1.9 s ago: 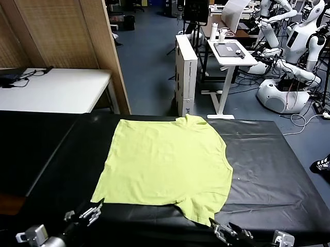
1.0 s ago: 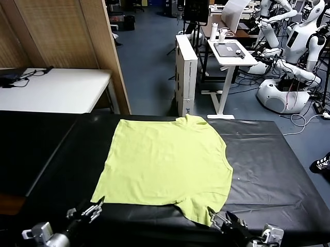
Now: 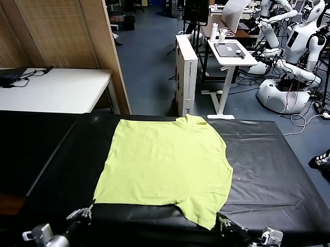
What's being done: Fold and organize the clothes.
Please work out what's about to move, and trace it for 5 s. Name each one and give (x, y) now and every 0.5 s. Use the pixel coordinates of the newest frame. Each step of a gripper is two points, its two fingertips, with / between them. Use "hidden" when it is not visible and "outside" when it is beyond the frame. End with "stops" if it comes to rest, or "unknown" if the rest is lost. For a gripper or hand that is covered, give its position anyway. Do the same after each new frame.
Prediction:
lime green T-shirt: (168, 165) (169, 169) (169, 167) (169, 158) (169, 154) (169, 153) (168, 152) (168, 152) (168, 152) (168, 152) (166, 159)
robot's left gripper: (95, 201)/(96, 200) (92, 203)/(93, 202) (89, 192)/(91, 191) (93, 174)/(95, 174) (102, 163)/(103, 162) (104, 157)/(105, 157) (101, 157)/(105, 157) (90, 169)/(108, 165) (92, 176)/(110, 173) (100, 175)/(104, 174) (96, 178)/(98, 178)
robot's right gripper: (222, 212)/(220, 211) (225, 218)/(223, 217) (224, 188)/(222, 188) (226, 166)/(224, 165) (220, 156)/(218, 156) (218, 155)/(217, 155) (227, 159)/(214, 158) (237, 170)/(218, 174) (235, 177)/(219, 181) (229, 181)/(228, 181) (232, 191)/(230, 191)

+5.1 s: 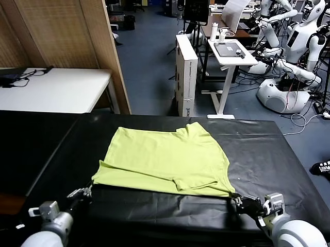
lime green T-shirt: (166, 162) (160, 169) stops
robot's left gripper: (94, 180)/(95, 180) (85, 194)/(87, 194) (72, 200)/(94, 198) (75, 171)/(95, 168) (96, 138)/(113, 136) (101, 132)/(117, 130) (101, 135)/(117, 134) (101, 136)/(117, 134) (105, 136)/(117, 135) (110, 134)/(113, 134) (107, 134)/(109, 134)
robot's right gripper: (232, 192)/(230, 192) (232, 197)/(227, 199) (238, 190)/(218, 197) (238, 147)/(220, 150) (221, 133)/(204, 135) (213, 134)/(197, 136) (212, 134)/(196, 136) (209, 134)/(196, 135) (205, 135)/(198, 136) (203, 131)/(201, 131) (208, 131)/(207, 131)

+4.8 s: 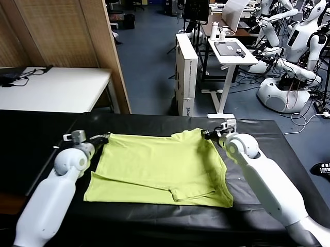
lime green T-shirt: (160, 170) (160, 174) (160, 178) (160, 183) stops
robot's left gripper: (108, 133)/(111, 133) (102, 140)/(104, 139) (99, 156)/(101, 155) (96, 170)/(98, 170) (87, 179)/(99, 178) (80, 167)/(100, 164) (89, 155)/(107, 153) (95, 159)/(113, 157) (98, 160)/(115, 158) (104, 159)/(106, 158) (99, 159)/(100, 159)
robot's right gripper: (205, 128)/(204, 128) (214, 139)/(212, 140) (222, 162)/(220, 162) (218, 179)/(217, 180) (224, 173)/(208, 179) (230, 161)/(212, 164) (231, 158)/(214, 159) (230, 158)/(213, 160) (227, 160)/(213, 161) (221, 159)/(219, 159) (221, 160)/(219, 160)

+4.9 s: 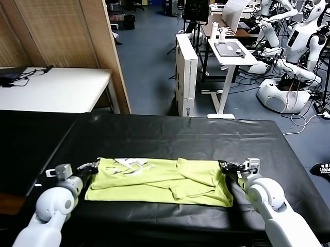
lime green T-shirt: (159, 182) (159, 182) (159, 182) (159, 182) (161, 182) (162, 182) (159, 181) (141, 179) (124, 177) (129, 178) (140, 178)
robot's left gripper: (99, 159)/(101, 159) (97, 160)/(102, 160) (88, 165)/(106, 163) (86, 178)/(103, 176) (94, 183)/(109, 181) (101, 185)/(116, 183) (103, 184)/(115, 182) (101, 179)/(103, 179) (61, 163)/(64, 163) (119, 170)/(121, 170) (159, 171)/(161, 171)
robot's right gripper: (221, 160)/(219, 160) (226, 157)/(215, 157) (234, 143)/(216, 145) (247, 142)/(228, 143) (251, 143)/(232, 144) (249, 143)/(230, 144) (246, 144)/(227, 145) (245, 145)/(226, 146) (242, 148)/(223, 148) (256, 159)/(236, 160) (255, 167)/(234, 168)

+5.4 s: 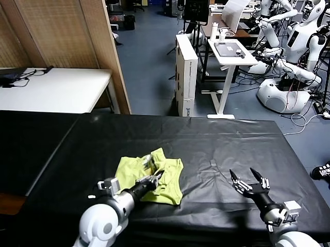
robot's left gripper: (162, 171)/(164, 171) (161, 177)/(173, 177) (161, 174)/(178, 172) (127, 165)/(145, 165) (116, 170)/(136, 169) (113, 170)/(133, 170) (114, 172)/(134, 172) stops
robot's right gripper: (251, 168)/(231, 169) (249, 168)/(229, 170) (230, 165)/(211, 170) (184, 171)/(168, 188) (162, 162)/(150, 182) (164, 157)/(155, 178) (168, 161)/(158, 182) (160, 172)/(150, 193) (156, 180)/(151, 192) (163, 183)/(161, 185) (178, 181)/(170, 192)

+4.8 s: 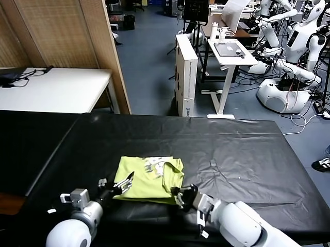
robot's left gripper: (115, 173)/(134, 173) (115, 173)/(135, 173) (116, 175)/(136, 175) (114, 176)/(134, 176) (115, 175)/(135, 175) (113, 173)/(132, 173) (108, 167)/(126, 165) (109, 171)/(126, 168) (111, 173)/(128, 170) (116, 174)/(128, 171) (123, 172)/(124, 172)
robot's right gripper: (174, 187)/(173, 190) (183, 166)/(168, 183) (185, 152)/(168, 164) (176, 156)/(161, 169) (189, 153)/(173, 166) (207, 150)/(190, 161) (232, 149)/(211, 155) (240, 158)/(220, 163) (239, 158)/(218, 164) (237, 158)/(216, 164) (236, 159)/(215, 165)

